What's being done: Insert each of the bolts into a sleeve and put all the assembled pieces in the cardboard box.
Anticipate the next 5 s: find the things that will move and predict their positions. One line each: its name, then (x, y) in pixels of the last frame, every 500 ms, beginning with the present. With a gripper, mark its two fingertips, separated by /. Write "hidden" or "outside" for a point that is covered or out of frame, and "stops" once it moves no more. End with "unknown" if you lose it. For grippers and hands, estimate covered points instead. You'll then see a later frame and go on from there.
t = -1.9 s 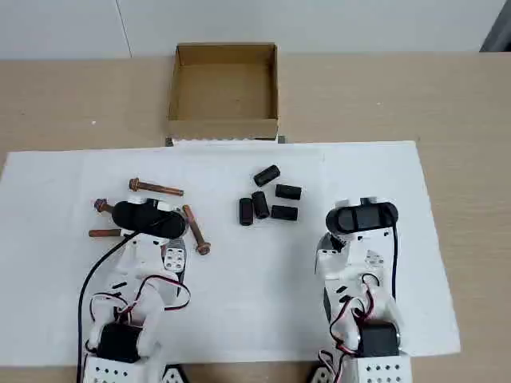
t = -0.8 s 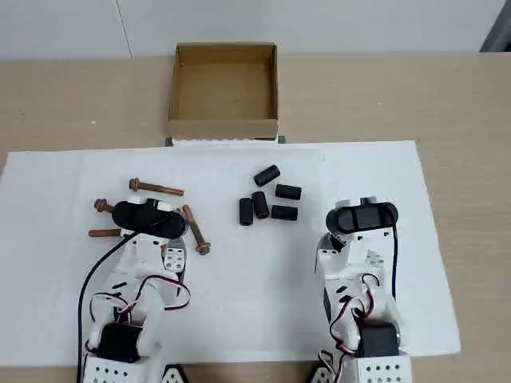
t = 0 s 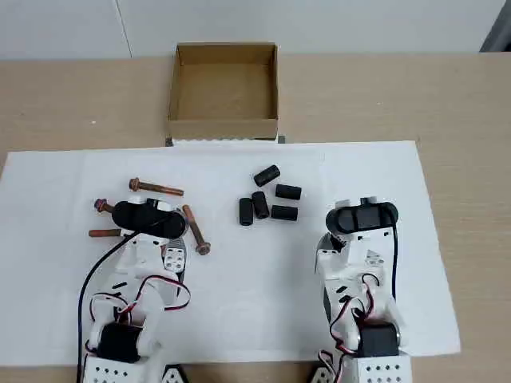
left gripper: (168, 226)/(174, 227) (168, 226)/(174, 227) (168, 224)/(173, 226) (142, 220)/(148, 222) (121, 210)/(129, 212) (109, 192)/(118, 193) (97, 173)/(107, 174) (101, 186)/(124, 186) (117, 205)/(150, 207) (130, 206)/(158, 214) (135, 213)/(160, 223)
right gripper: (330, 233)/(336, 231) (330, 233)/(336, 231) (330, 233)/(336, 231) (330, 233)/(336, 231) (332, 229)/(339, 226) (338, 217)/(346, 215) (344, 206)/(353, 205) (339, 205)/(353, 201) (317, 206)/(336, 198) (283, 209)/(305, 196) (275, 217)/(294, 200)

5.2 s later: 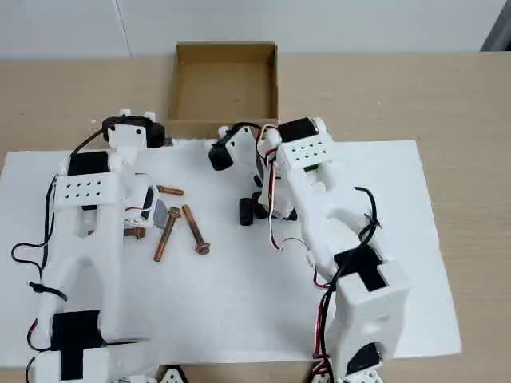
black cylindrical sleeve: (284, 213) (284, 215) (285, 213) (296, 211) (310, 209) (324, 207) (327, 207) (327, 207) (329, 207) (333, 207) (338, 207)
copper-colored flange bolt: (167, 234) (167, 234) (167, 234) (167, 234) (167, 234) (167, 234) (167, 234) (167, 234) (165, 225) (162, 210) (159, 195)
left gripper: (137, 215)/(161, 226) (137, 215)/(161, 226) (137, 215)/(161, 226) (141, 215)/(165, 225) (146, 215)/(170, 223) (151, 215)/(175, 222) (158, 218)/(180, 225) (164, 219)/(179, 224) (163, 209)/(174, 213) (158, 195)/(170, 198) (154, 181)/(166, 184)
right gripper: (277, 219)/(293, 201) (282, 223)/(292, 205) (280, 220)/(291, 205) (290, 217)/(302, 204) (303, 215)/(316, 202) (316, 212)/(330, 201) (319, 211)/(333, 200) (319, 211)/(333, 200) (321, 211)/(336, 201) (325, 211)/(341, 203) (329, 211)/(346, 205)

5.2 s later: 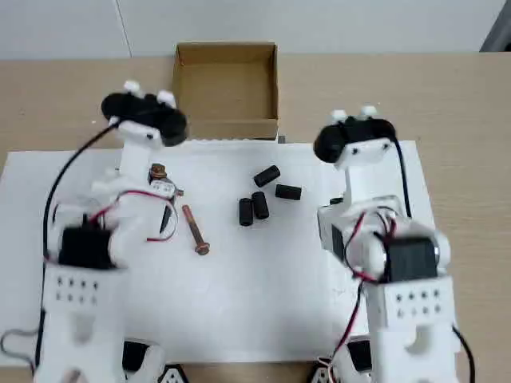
black cylindrical sleeve: (339, 207) (310, 216) (280, 225) (260, 231) (248, 237) (247, 238) (250, 237) (248, 238) (249, 238) (260, 234) (302, 217)
copper-colored flange bolt: (157, 189) (170, 190) (183, 192) (206, 200) (221, 207) (226, 213) (241, 228) (244, 235) (248, 237) (261, 235) (303, 218)
left gripper: (152, 176)/(164, 179) (159, 179)/(172, 179) (166, 182)/(180, 180) (186, 190)/(203, 187) (201, 196)/(219, 194) (208, 201)/(224, 199) (224, 218)/(241, 218) (227, 227)/(244, 228) (217, 214)/(237, 218) (198, 201)/(218, 205) (151, 195)/(159, 194)
right gripper: (331, 211)/(348, 206) (301, 220)/(318, 214) (271, 229)/(288, 221) (251, 235)/(268, 226) (239, 241)/(255, 231) (238, 242)/(255, 231) (241, 241)/(258, 231) (240, 242)/(256, 231) (240, 241)/(257, 231) (250, 237)/(268, 228) (292, 219)/(311, 213)

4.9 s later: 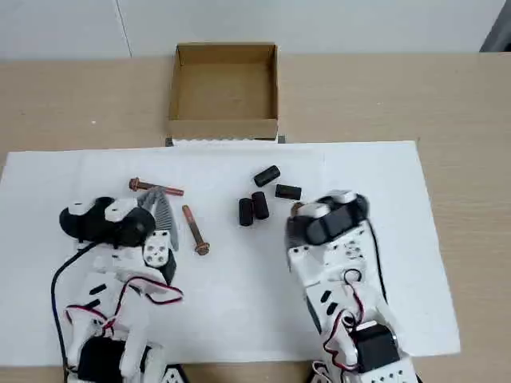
black cylindrical sleeve: (300, 219) (302, 190) (273, 104) (249, 70) hidden hidden hidden hidden (255, 106) stops
copper-colored flange bolt: (302, 220) (302, 190) (273, 103) (249, 69) hidden hidden hidden hidden (253, 105) stops
left gripper: (152, 190)/(161, 189) (147, 211)/(153, 212) (150, 219)/(157, 220) stops
right gripper: (291, 222)/(309, 215) (290, 191)/(310, 186) (261, 107)/(282, 101) (241, 80)/(258, 72) (242, 109)/(259, 97) (250, 127)/(269, 116) (259, 146)/(280, 136) (267, 164)/(291, 156) (277, 191)/(296, 177) (281, 201)/(298, 184) (282, 201)/(298, 185)

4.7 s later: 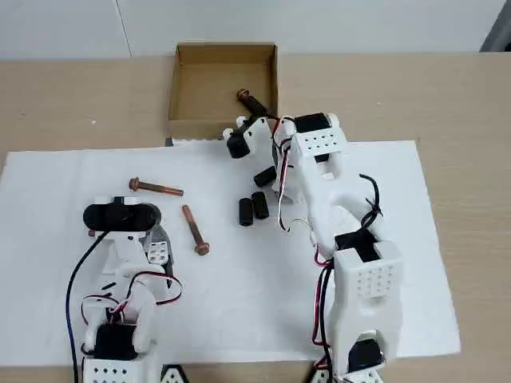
left gripper: (152, 222)/(158, 223) (152, 222)/(158, 223) (152, 222)/(158, 223) (152, 222)/(158, 223) (152, 222)/(158, 223) (152, 222)/(158, 223) (150, 220)/(158, 221) (130, 207)/(148, 207) (144, 191)/(167, 182) (128, 182)/(150, 165) (130, 190)/(149, 171)
right gripper: (283, 202)/(299, 185) (282, 201)/(298, 184) (282, 208)/(298, 192) (283, 207)/(297, 191) (285, 204)/(296, 188) (280, 200)/(292, 186) (287, 182)/(303, 172) (324, 224)/(340, 215) (341, 250)/(357, 241) (352, 256)/(368, 247) (357, 258)/(373, 248)

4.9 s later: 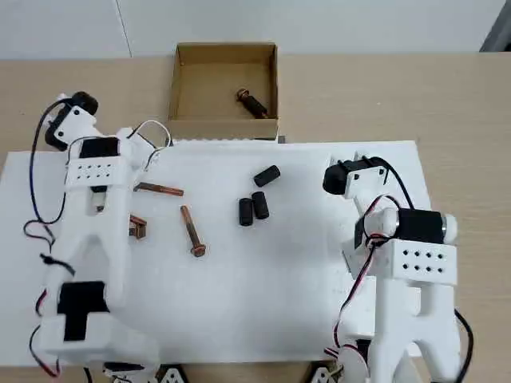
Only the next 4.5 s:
black cylindrical sleeve: hidden hidden hidden hidden hidden (371, 240) (372, 249) (370, 253) hidden (261, 231)
copper-colored flange bolt: (156, 188) (156, 188) (155, 189) (158, 184) (176, 157) (199, 144) (219, 153) (216, 177) (207, 191) (213, 199)
left gripper: (129, 189)/(149, 170) (132, 194)/(148, 177) (135, 196)/(147, 183) (143, 180)/(152, 172) (164, 151)/(174, 145) (191, 135)/(203, 132) (213, 140)/(226, 141) (210, 164)/(226, 168) (199, 178)/(216, 180) (192, 188)/(211, 186)
right gripper: (357, 258)/(373, 248) (357, 258)/(373, 248) (357, 258)/(373, 248) (357, 255)/(374, 246) (359, 247)/(377, 240) (362, 243)/(381, 238) (361, 250)/(382, 246) (359, 252)/(379, 249) (299, 235)/(318, 228) (253, 235)/(270, 226)

